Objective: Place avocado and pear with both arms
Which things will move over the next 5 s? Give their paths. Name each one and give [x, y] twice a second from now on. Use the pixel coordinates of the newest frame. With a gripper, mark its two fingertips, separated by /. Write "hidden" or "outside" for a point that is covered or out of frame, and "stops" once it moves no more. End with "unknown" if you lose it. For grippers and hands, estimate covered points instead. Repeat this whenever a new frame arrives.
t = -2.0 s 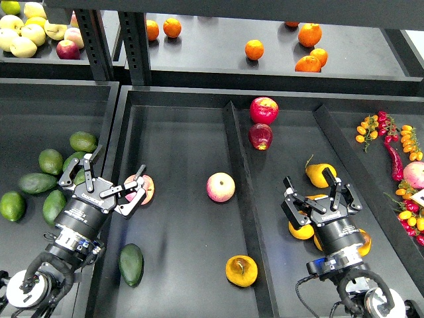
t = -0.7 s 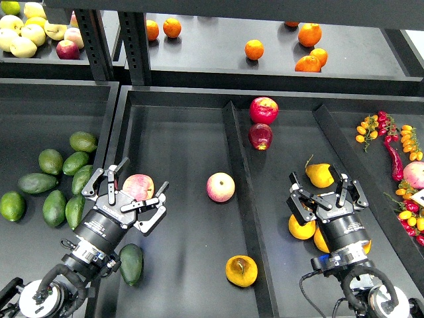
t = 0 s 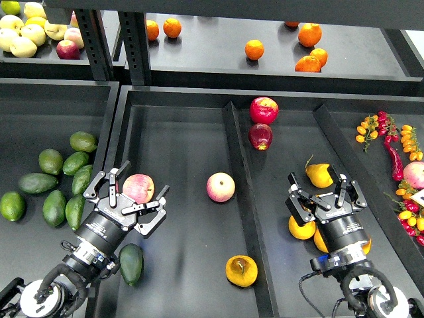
robot's left gripper: [135, 166]/[170, 188] [131, 169]/[165, 191] [142, 177]/[173, 205] [166, 169]/[175, 211] [175, 201]/[152, 228] [158, 243]/[123, 252] [161, 246]/[126, 253] [146, 249]/[111, 255] [147, 246]/[113, 253] [144, 248]/[110, 254] [145, 255]/[112, 262]
robot's right gripper: [324, 174]/[290, 180] [323, 175]/[289, 181] [319, 175]/[285, 182] [310, 178]/[276, 186] [311, 146]/[277, 153] [312, 135]/[279, 142] stops

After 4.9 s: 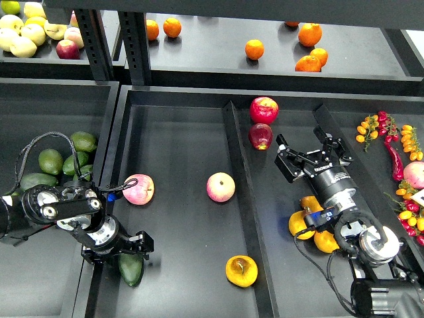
dark green avocado: [131, 264] [137, 266] [146, 263] [141, 220] [89, 158] [77, 183] [67, 199] [62, 202] [66, 201] [72, 203] [74, 203]
long green avocado: hidden hidden hidden [75, 212] [75, 212] [74, 213] [73, 215] [72, 217] [65, 231] stops
robot's left gripper: [143, 254]/[109, 261] [148, 257]/[123, 262] [145, 256]/[139, 258] [152, 220]/[147, 223] [87, 149]/[81, 153] [67, 180]/[61, 186] [67, 194]/[59, 201] [68, 198]/[49, 213] [75, 194]/[48, 213] [74, 151]/[48, 176] [111, 96]/[106, 132]
robot's right gripper: [311, 137]/[278, 144] [311, 137]/[278, 144] [312, 137]/[278, 144] [311, 138]/[278, 145] [311, 137]/[277, 144] [310, 140]/[277, 147] [310, 141]/[276, 148] [309, 141]/[276, 148] [309, 142]/[276, 150] [304, 144]/[272, 152] [299, 148]/[267, 157]

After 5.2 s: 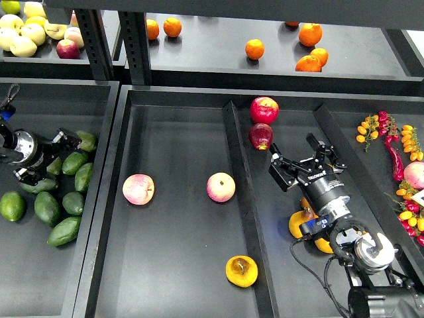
robot's left gripper: [128, 96]/[130, 135] [149, 94]/[176, 133] [110, 157]/[143, 186] [101, 168]/[136, 195] [102, 167]/[136, 193] [99, 168]/[134, 194] stops
robot's right gripper: [298, 150]/[265, 158] [275, 166]/[243, 180] [276, 165]/[244, 180] [247, 198]/[228, 233] [294, 235]/[287, 272] [277, 248]/[272, 285] [260, 246]/[253, 282] [250, 250]/[244, 283] [241, 253]/[236, 278] [237, 259]/[235, 268] [237, 255]/[236, 258]

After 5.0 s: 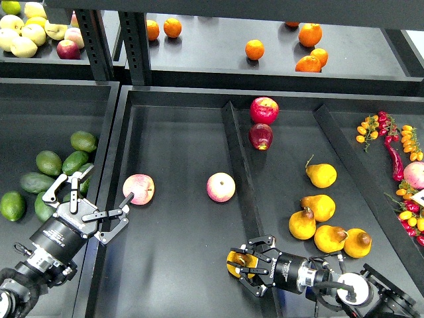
yellow pear: [242, 264] [246, 235] [279, 247] [311, 265] [315, 269] [318, 272] [319, 274] [319, 274] hidden hidden hidden
robot's left gripper: [99, 170]/[134, 196] [99, 170]/[134, 196] [101, 172]/[135, 199] [101, 172]/[136, 199] [102, 174]/[136, 200] [101, 175]/[135, 201] [101, 178]/[135, 203] [105, 180]/[139, 206] [109, 184]/[142, 211] [111, 188]/[144, 215] [116, 153]/[147, 180]
robot's right gripper: [237, 255]/[236, 258] [246, 204]/[245, 207] [295, 216]/[293, 219] [309, 255]/[306, 259] [320, 259]/[312, 271] [328, 248]/[311, 275] [320, 206]/[299, 234] [286, 173]/[259, 195] [269, 182]/[241, 202] [269, 195]/[241, 214] [280, 157]/[248, 174]

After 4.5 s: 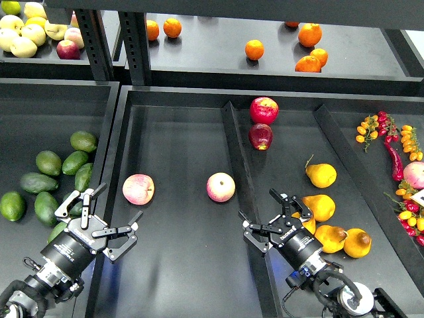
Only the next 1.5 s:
robot's left gripper: [112, 188]/[144, 215] [116, 151]/[148, 178] [98, 110]/[135, 133] [91, 123]/[130, 146]
robot's right gripper: [270, 193]/[242, 211] [280, 155]/[248, 171] [291, 143]/[258, 156] [318, 146]/[281, 155]

